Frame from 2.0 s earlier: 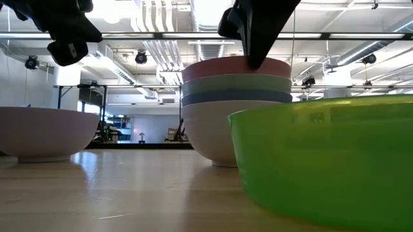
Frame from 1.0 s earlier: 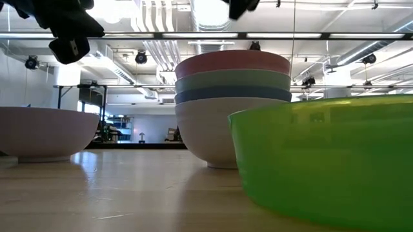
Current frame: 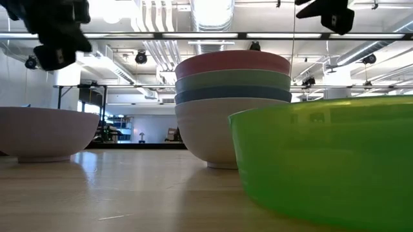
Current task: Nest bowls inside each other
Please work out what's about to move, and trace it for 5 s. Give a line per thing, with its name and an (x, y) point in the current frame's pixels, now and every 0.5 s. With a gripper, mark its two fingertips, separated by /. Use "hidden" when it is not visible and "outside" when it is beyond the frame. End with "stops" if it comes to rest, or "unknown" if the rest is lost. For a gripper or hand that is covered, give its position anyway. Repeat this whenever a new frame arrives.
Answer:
lavender bowl: (43, 133) (43, 133) (43, 133) (43, 133) (45, 133) (56, 133) (119, 62) (193, 3) (223, 15) (238, 35) (238, 46)
robot's left gripper: (91, 50)/(91, 49) (40, 80)/(41, 80) (17, 99)/(18, 98) (37, 101)/(41, 100) (38, 120)/(47, 119) (44, 135)/(47, 135) (109, 89)/(109, 89) (195, 21)/(195, 21) (214, 42)/(214, 42) (209, 72)/(209, 72) (206, 74)/(206, 74)
robot's right gripper: (296, 6)/(297, 16) (303, 22)/(303, 32) (304, 26)/(303, 34) (304, 23)/(304, 31) (304, 23)/(304, 31) (304, 24)/(304, 31) (304, 24)/(304, 31) (305, 20)/(305, 27) (331, 15)/(329, 23) (353, 38)/(351, 44) (363, 42)/(359, 47)

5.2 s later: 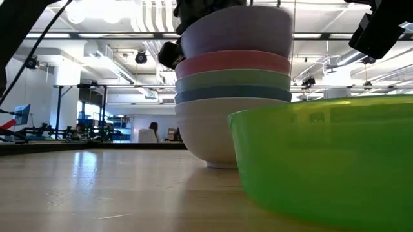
lavender bowl: (237, 47) (232, 64) (224, 63) (226, 71) (226, 77) (221, 82) (221, 80) (222, 67) (223, 55) (224, 58) (225, 68)
pink bowl: (233, 92) (232, 90) (225, 86) (226, 93) stops
pale green bowl: (233, 108) (232, 106) (226, 102) (226, 108) stops
robot's left gripper: (202, 78)/(202, 78) (196, 90)/(196, 90) (193, 93)/(202, 86) (196, 87)/(211, 75) (196, 84)/(210, 73) (192, 75)/(205, 64) (193, 73)/(203, 64) (198, 70)/(198, 69) (196, 67)/(197, 67) (193, 79)/(193, 79) (196, 80)/(196, 80)
robot's right gripper: (363, 42)/(359, 47) (365, 40)/(362, 46) (372, 37)/(368, 43) (371, 37)/(367, 43) (371, 36)/(367, 43) (371, 36)/(367, 43) (371, 36)/(367, 42) stops

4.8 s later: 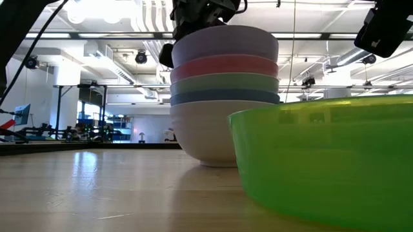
lavender bowl: (225, 67) (225, 70) (225, 73) (225, 76) stops
robot's left gripper: (196, 79)/(196, 79) (195, 80)/(195, 80) (195, 80)/(196, 80) (194, 82)/(199, 77) (193, 83)/(201, 77) (208, 75)/(217, 68) (212, 73)/(212, 73) (203, 72)/(203, 72) (151, 49)/(151, 49) (147, 28)/(147, 28) (150, 6)/(150, 5)
robot's right gripper: (370, 33)/(366, 40) (368, 34)/(364, 40) (368, 34)/(364, 40) (368, 34)/(364, 40) (368, 34)/(364, 40) (368, 34)/(364, 40) (372, 50)/(368, 55) (371, 48)/(367, 54) (393, 85)/(395, 89) (390, 88)/(399, 96) outside/(294, 8)

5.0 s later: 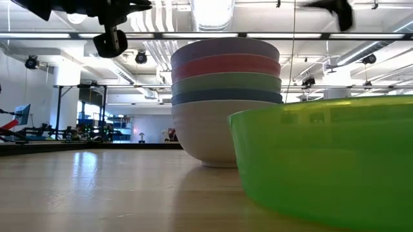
teal bowl: hidden hidden hidden hidden hidden hidden hidden hidden (351, 97) (283, 17) (236, 4)
robot's left gripper: (150, 6)/(150, 5) outside (149, 5)/(149, 4) outside outside outside outside outside outside outside outside
robot's right gripper: outside/(294, 8) (311, 51)/(317, 57) (376, 85)/(382, 89) (383, 104)/(387, 108) (395, 113)/(399, 117) (401, 126)/(406, 129) (393, 129)/(394, 130) (389, 122)/(390, 122) (370, 90)/(370, 90) (308, 32)/(308, 32) outside

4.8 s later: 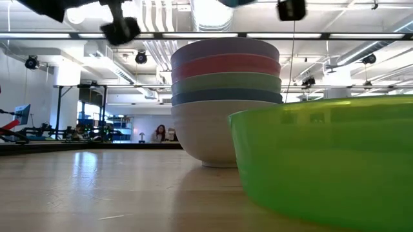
lavender bowl: (225, 78) (225, 78) (225, 78) (225, 77) (229, 76) (235, 75) stops
teal bowl: (237, 0) (234, 10) (221, 36) (222, 52) (230, 60) (235, 66) stops
pink bowl: (226, 94) (226, 94) (226, 94) (226, 93) (229, 92) (235, 91) stops
pale green bowl: (226, 108) (226, 108) (226, 108) (226, 108) (230, 107) (235, 107) stops
blue bowl: (227, 122) (227, 122) (227, 122) (227, 122) (230, 122) (235, 121) stops
cream bowl: (227, 132) (227, 132) (227, 132) (227, 132) (230, 132) (235, 132) stops
robot's right gripper: outside (251, 28)/(251, 29) (234, 54)/(235, 55) (237, 58)/(237, 58) (248, 69)/(248, 70) (248, 74)/(250, 80) (247, 56)/(250, 69) outside outside outside outside

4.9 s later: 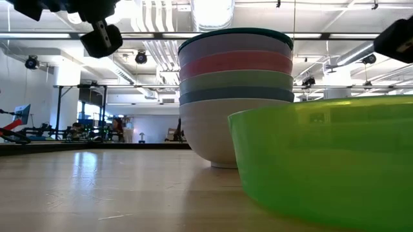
lavender bowl: (236, 76) (236, 76) (236, 76) (236, 76) (236, 76) (236, 76) (236, 76) (236, 76) (237, 76) (241, 72) (239, 69)
teal bowl: (236, 66) (236, 66) (236, 66) (236, 66) (236, 66) (236, 66) (236, 66) (236, 67) (237, 64) (241, 55) (239, 51)
black bowl: hidden hidden hidden hidden hidden hidden (226, 0) (230, 14) (237, 30) (242, 36) (241, 34)
robot's right gripper: outside outside outside outside outside outside (238, 15)/(238, 15) (245, 55)/(245, 55) (243, 64)/(243, 64) (251, 75)/(252, 76) (238, 57)/(241, 63)

